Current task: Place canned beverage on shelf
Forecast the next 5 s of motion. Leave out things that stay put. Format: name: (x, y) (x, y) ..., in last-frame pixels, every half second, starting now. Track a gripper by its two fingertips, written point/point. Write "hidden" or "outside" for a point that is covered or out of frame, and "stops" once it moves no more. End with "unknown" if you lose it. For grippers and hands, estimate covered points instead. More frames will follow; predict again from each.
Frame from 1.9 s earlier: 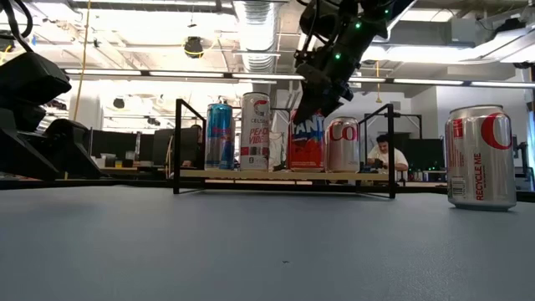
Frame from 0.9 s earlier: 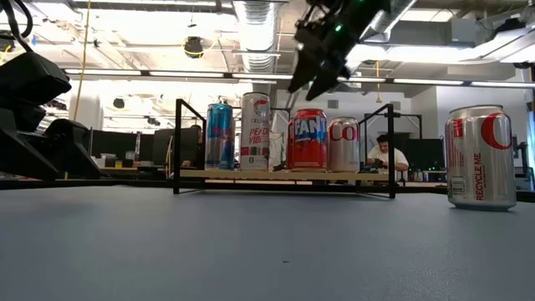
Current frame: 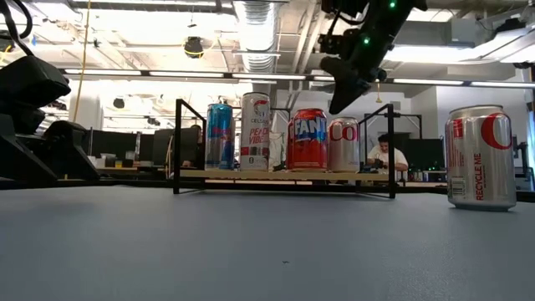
robot's left gripper: (100, 173)/(53, 178) (100, 173)/(53, 178) (100, 173)/(53, 178) (100, 173)/(53, 178) (99, 175)/(53, 181) (98, 176)/(52, 184) (98, 177)/(52, 185) (97, 179)/(49, 188) stops
robot's right gripper: (331, 113)/(332, 113) (323, 108)/(323, 108) (324, 109)/(324, 109) (329, 113)/(329, 113) (324, 128)/(324, 128) (345, 96)/(345, 96) (463, 66)/(464, 70) (444, 24)/(445, 43) (463, 37)/(455, 57) (470, 44)/(457, 66) (484, 52)/(455, 71)

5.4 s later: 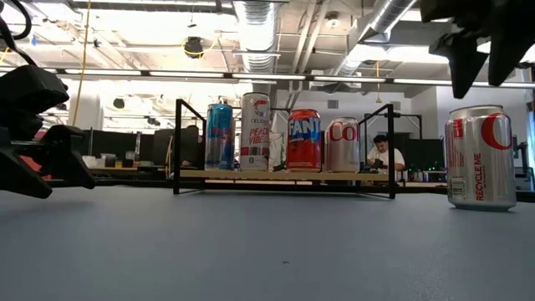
silver Diet Coke can: (480, 157) (480, 157) (480, 157) (481, 157) (436, 120) (371, 112) (353, 131) (352, 139) stops
robot's right gripper: (489, 87)/(457, 98) (490, 97)/(460, 109) (488, 111)/(455, 121) (496, 139)/(462, 142) (464, 106)/(442, 113) (375, 87)/(370, 94) (354, 117)/(351, 119) (355, 126)/(354, 126) (354, 127)/(354, 129) (354, 128)/(355, 127) (354, 126)/(358, 124)

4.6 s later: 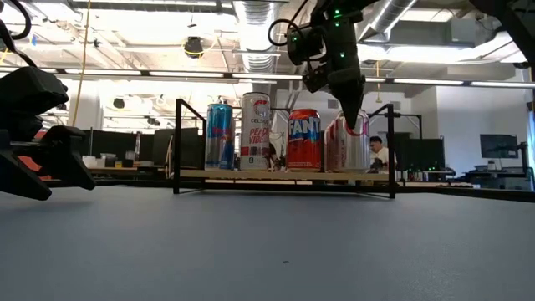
robot's left gripper: (95, 182)/(48, 193) (95, 182)/(48, 193) (95, 182)/(48, 193) (95, 182)/(48, 193) (97, 180)/(50, 192) (147, 80)/(103, 66) (151, 83)/(117, 63) (141, 81)/(105, 56) (138, 76)/(102, 48) (137, 85)/(102, 57) (137, 85)/(102, 56)
robot's right gripper: (354, 128)/(356, 127) (352, 123)/(356, 122) (324, 85)/(330, 88) (334, 13)/(337, 31) (352, 32)/(352, 50) (372, 44)/(369, 61) (383, 63)/(380, 69) (396, 100)/(396, 100) (406, 94)/(406, 94) (408, 98)/(408, 98) (408, 101)/(408, 101)

